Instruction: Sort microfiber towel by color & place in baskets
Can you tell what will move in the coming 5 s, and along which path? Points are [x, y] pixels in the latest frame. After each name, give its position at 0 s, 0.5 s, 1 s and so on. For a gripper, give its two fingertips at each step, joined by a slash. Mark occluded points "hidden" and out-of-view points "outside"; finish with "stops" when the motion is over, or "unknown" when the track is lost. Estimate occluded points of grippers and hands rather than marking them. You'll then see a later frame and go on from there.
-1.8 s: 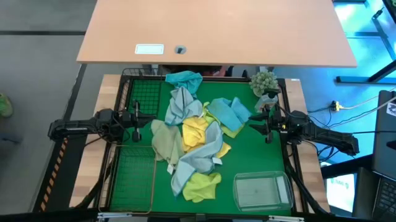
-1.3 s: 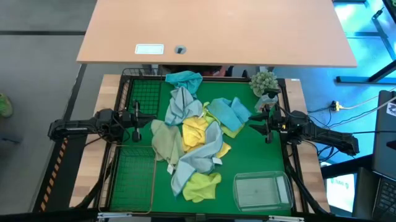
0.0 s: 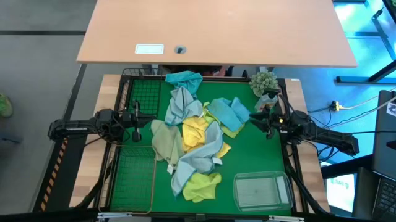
turquoise microfiber towel: [229, 113] [229, 113] [229, 113] [229, 113] [229, 113] [229, 113] [229, 113] [228, 108] [226, 101] [223, 111] [232, 141]
robot's right gripper: [250, 121]/[249, 115] [255, 115]/[254, 106] [237, 111]/[240, 102] [226, 109]/[231, 99] [227, 110]/[231, 101] [226, 109]/[228, 106] [227, 109]/[227, 109] [225, 102]/[225, 102] [228, 89]/[228, 89] [233, 101]/[233, 101] [242, 130]/[242, 130]

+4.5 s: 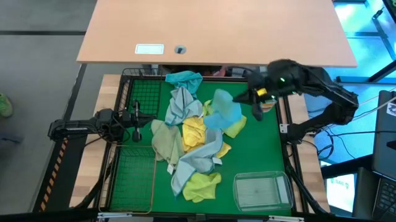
turquoise microfiber towel: [223, 111] [232, 141] [244, 161] [259, 175] [258, 186] [256, 194] [260, 192] stops
robot's left gripper: [155, 117]/[155, 117] [155, 116]/[155, 116] [155, 116]/[155, 116] [155, 116]/[155, 116] [155, 116]/[155, 116] [155, 116]/[155, 116] [155, 116]/[155, 116] [155, 116]/[155, 116] [155, 116]/[155, 116] [151, 113]/[151, 114] [148, 108]/[148, 113]
robot's right gripper: [233, 101]/[233, 101] [242, 130]/[242, 130] [256, 153]/[256, 153] [275, 173]/[275, 173] [272, 188]/[272, 188] [264, 191]/[264, 191] [264, 189]/[264, 189] [262, 189]/[263, 188] [265, 190]/[267, 183] [270, 195]/[271, 188] [260, 175]/[262, 167]

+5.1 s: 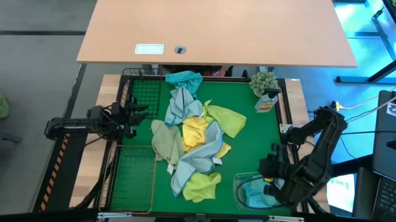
sage green microfiber towel: [167, 142] [167, 142] [167, 142] [167, 142] [167, 142] [167, 142] [167, 142] [167, 143] [171, 139] [164, 119] [150, 90]
robot's left gripper: [149, 107]/[149, 113] [167, 116]/[167, 122] [175, 128]/[175, 133] [177, 140]/[176, 146] [178, 142]/[177, 147] [178, 139]/[177, 145] [176, 144]/[174, 149] [176, 145]/[176, 146] [185, 140]/[185, 140] [177, 108]/[177, 108] [149, 63]/[149, 63]
robot's right gripper: [256, 169]/[258, 161] [243, 146]/[245, 139] [242, 142]/[243, 135] [241, 143]/[242, 136] [240, 143]/[242, 136] [240, 144]/[241, 136] [240, 145]/[241, 137] [240, 145]/[241, 137] [239, 142]/[240, 134] [237, 132]/[239, 125] [232, 124]/[234, 117]

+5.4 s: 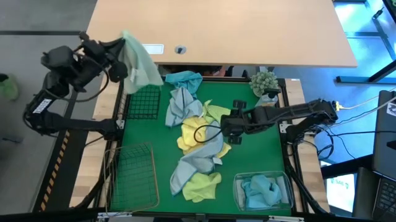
sage green microfiber towel: [139, 66] [141, 77] [142, 88] [143, 98] stops
lime green microfiber towel: [225, 119] [225, 119] [225, 119] [225, 119] [225, 119] [225, 119] [225, 119] [225, 119] [224, 119] [220, 116] [216, 114]
robot's left gripper: [125, 39]/[125, 39] [132, 63]/[132, 63] [139, 82]/[139, 82] [139, 83]/[141, 84] [144, 85]/[147, 89] [143, 89]/[147, 93] [152, 94]/[154, 98] [158, 96]/[160, 100] [162, 99]/[163, 103] [162, 100]/[163, 105] [166, 106]/[167, 111]
robot's right gripper: [228, 123]/[229, 117] [228, 122]/[229, 115] [228, 122]/[229, 115] [228, 122]/[229, 115] [228, 121]/[229, 115] [233, 116]/[234, 109] [230, 121]/[232, 115] [231, 129]/[232, 123] [233, 131]/[234, 126] [231, 129]/[231, 129] [225, 123]/[225, 123]

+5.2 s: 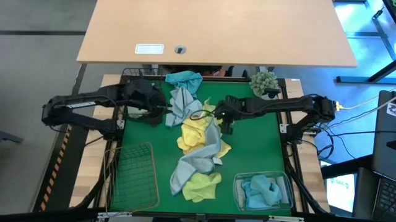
lime green microfiber towel: [214, 113] [208, 107] [200, 104] [196, 104] [195, 104] [187, 99] [158, 78] [139, 87] [134, 88] [134, 86] [137, 89]
robot's left gripper: [173, 107]/[174, 112] [190, 104]/[190, 109] [194, 103]/[194, 109] [195, 103]/[195, 105] [195, 102]/[195, 103] [182, 90]/[182, 90] [149, 72]/[149, 72] [132, 79]/[132, 80] [129, 84]/[130, 85] [127, 78]/[131, 81] [137, 90]/[142, 95]
robot's right gripper: [221, 117]/[221, 116] [209, 106]/[209, 105] [200, 101]/[200, 101] [198, 99]/[198, 99] [198, 101]/[199, 98] [209, 102]/[211, 94] [211, 105]/[213, 97] stops

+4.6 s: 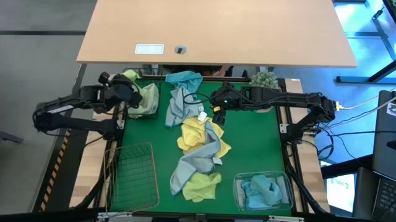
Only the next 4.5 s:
lime green microfiber towel: [134, 85] [137, 91] [139, 97] stops
robot's left gripper: [127, 78]/[133, 82] [138, 92]/[142, 96] [139, 90]/[144, 94] [154, 84]/[158, 88] [173, 97]/[176, 101] [182, 103]/[185, 107] [184, 107]/[187, 110] [188, 109]/[191, 113] [191, 111]/[191, 111] [193, 106]/[193, 106]
robot's right gripper: [210, 107]/[212, 100] [210, 107]/[212, 100] [210, 111]/[212, 103] [212, 111]/[213, 103] [213, 111]/[215, 104] [213, 111]/[215, 104] [213, 111]/[215, 104] [213, 111]/[215, 104] [218, 112]/[220, 104] [223, 111]/[225, 104]

